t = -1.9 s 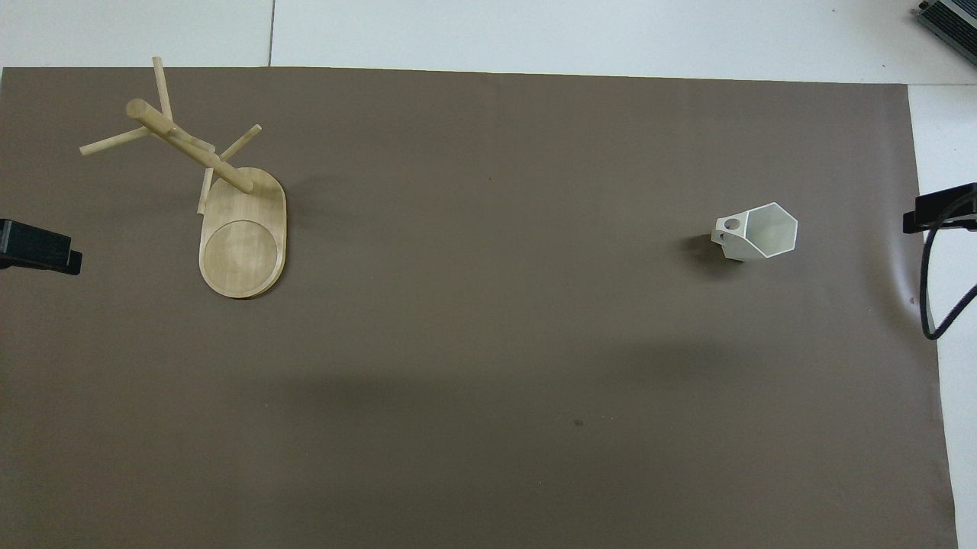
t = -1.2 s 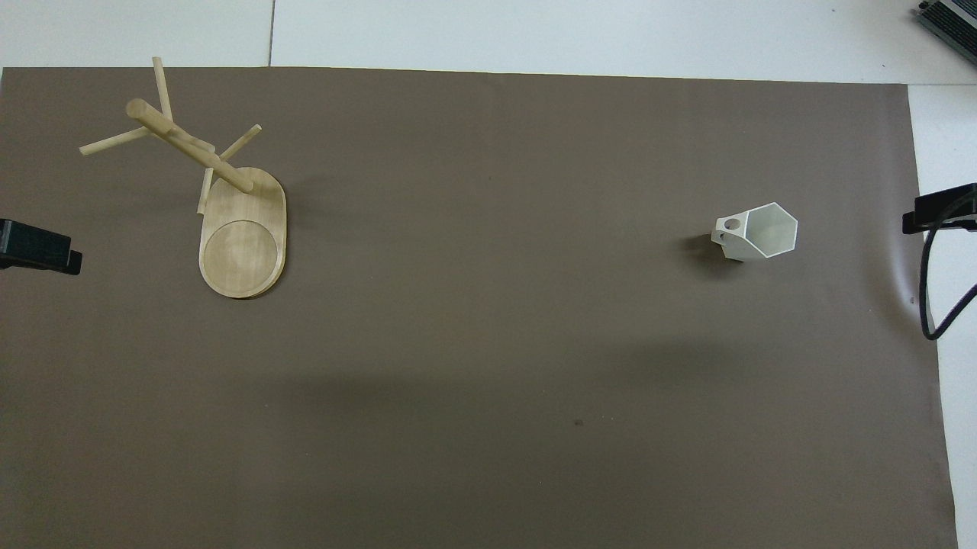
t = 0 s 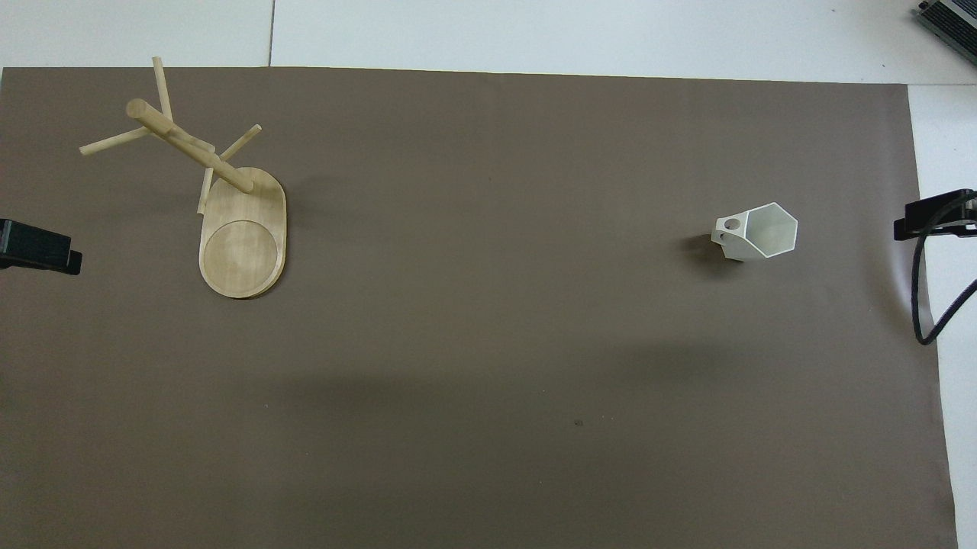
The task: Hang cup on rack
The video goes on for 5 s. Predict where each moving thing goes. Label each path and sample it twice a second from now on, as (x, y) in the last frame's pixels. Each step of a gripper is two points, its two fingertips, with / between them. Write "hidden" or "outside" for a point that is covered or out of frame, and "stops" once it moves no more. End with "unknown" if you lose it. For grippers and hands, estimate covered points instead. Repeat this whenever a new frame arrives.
robot's right gripper: outside/(901, 230) (961, 235)/(882, 229) (875, 226)/(810, 221) (825, 220)/(768, 218) (814, 224)/(758, 229) (815, 225)/(760, 230) (810, 226)/(756, 229) (805, 228)/(753, 231) (784, 228)/(764, 229) (777, 227)/(773, 227) (782, 226)/(778, 226)

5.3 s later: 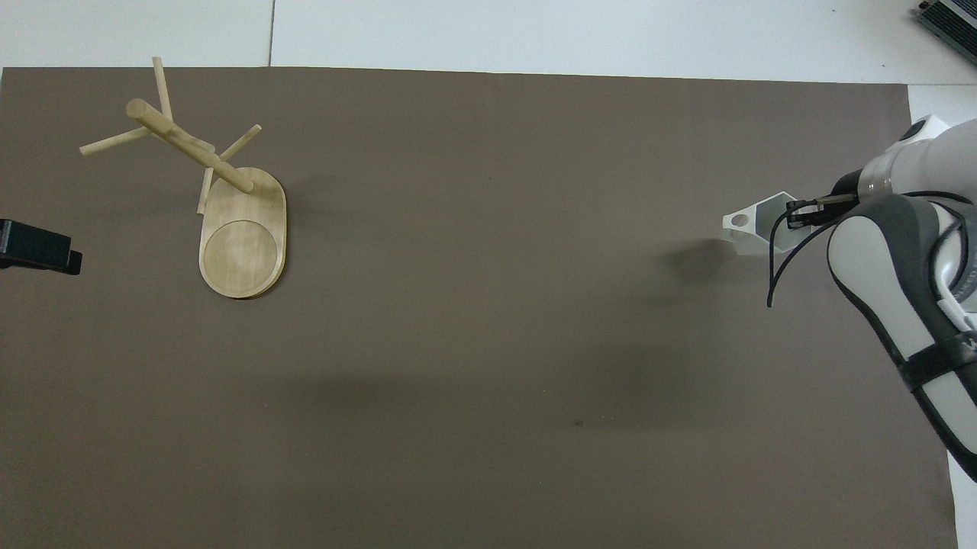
white faceted cup: (766, 224) (694, 202) (629, 190) (559, 193) (435, 198) (427, 183) (416, 184) (397, 184) (370, 187) stops
robot's left gripper: (70, 258)/outside (70, 258)/outside (70, 258)/outside (71, 257)/outside (118, 230)/(35, 268) (157, 176)/(114, 257) (239, 150)/(228, 237) (267, 136)/(272, 220) (306, 140)/(315, 221) (322, 162)/(332, 243) (330, 164)/(341, 244)
robot's right gripper: (792, 221)/(788, 221) (730, 204)/(727, 204) (619, 187)/(616, 186) (491, 202)/(489, 201) (469, 193)/(467, 192) (456, 187)/(453, 186) (434, 183)/(431, 182) (413, 184)/(410, 183) (402, 189)/(399, 188) stops

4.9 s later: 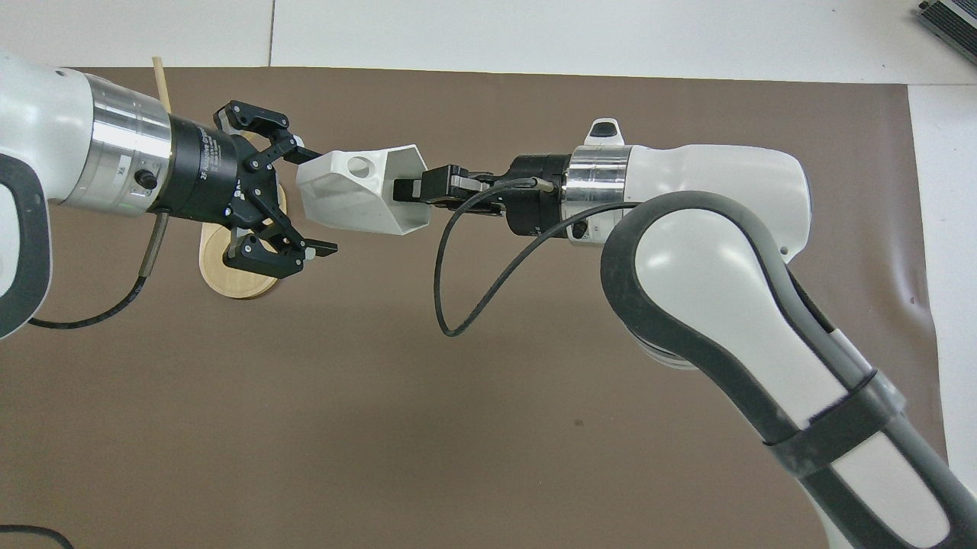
white faceted cup: (363, 191) (365, 194) (365, 199) (364, 199) (358, 198) (337, 192) (308, 182) (289, 176) (279, 170) (257, 165) (245, 163)
robot's left gripper: (328, 164)/(338, 243) (338, 166)/(350, 244) (341, 174)/(351, 237) (340, 177)/(350, 238) (330, 182)/(342, 239) (308, 187)/(330, 236) (278, 192)/(312, 227) (260, 192)/(299, 215) (260, 187)/(300, 205) (237, 184)/(277, 198) (226, 183)/(266, 194)
robot's right gripper: (401, 191)/(398, 190) (402, 193)/(399, 192) (400, 197)/(397, 196) (402, 196)/(396, 194) (429, 198)/(389, 183) (446, 191)/(405, 173) (519, 168)/(473, 160) (661, 152)/(609, 161) (767, 166)/(711, 174) (834, 182)/(768, 185) (920, 203)/(846, 202)

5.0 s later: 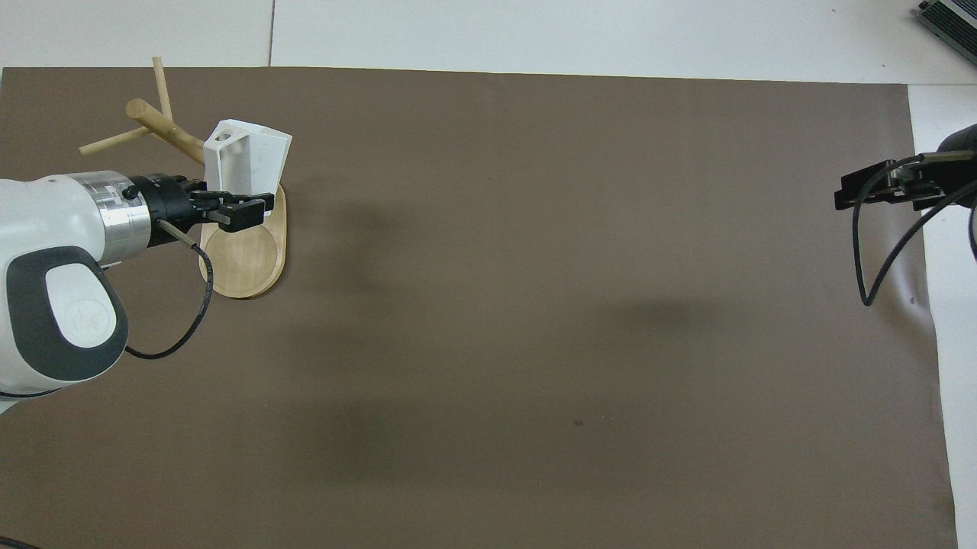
white faceted cup: (246, 163) (237, 162) (213, 158) (210, 158) (215, 155) stops
robot's left gripper: (227, 183)/(267, 195) (222, 183)/(262, 189) (197, 180)/(236, 182) (199, 181)/(239, 182) (194, 182)/(243, 184) (187, 186)/(243, 198) (209, 187)/(256, 225) (220, 210)/(240, 273) (224, 241)/(197, 309) (203, 261)/(136, 293) (134, 267)/(55, 268)
robot's right gripper: (915, 202)/(842, 201) (963, 227)/(883, 224) (966, 239)/(886, 236) outside/(926, 239) outside/(921, 238) outside/(920, 238) outside/(926, 239) stops

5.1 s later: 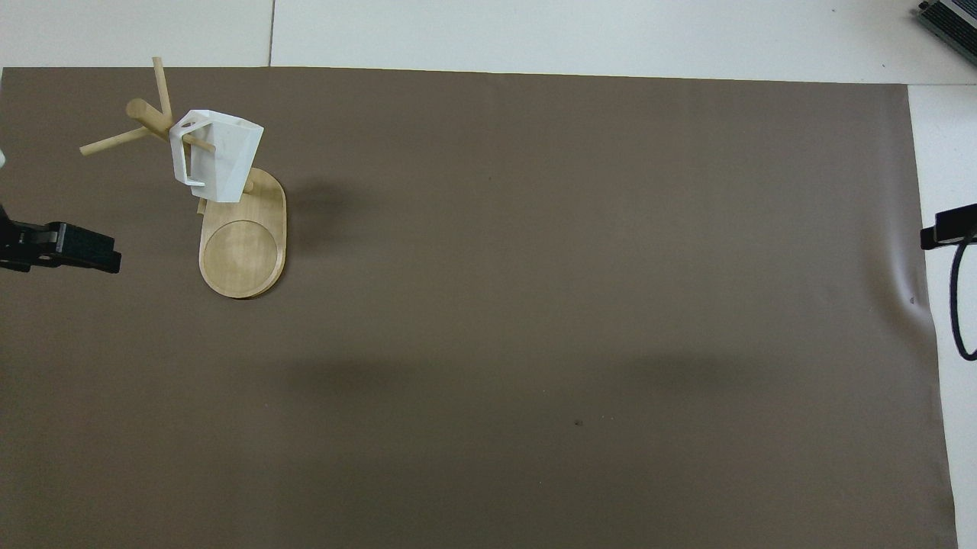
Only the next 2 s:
robot's left gripper: (117, 260)/(33, 260) (97, 257)/(10, 256) (89, 261)/outside (72, 266)/outside (75, 267)/outside

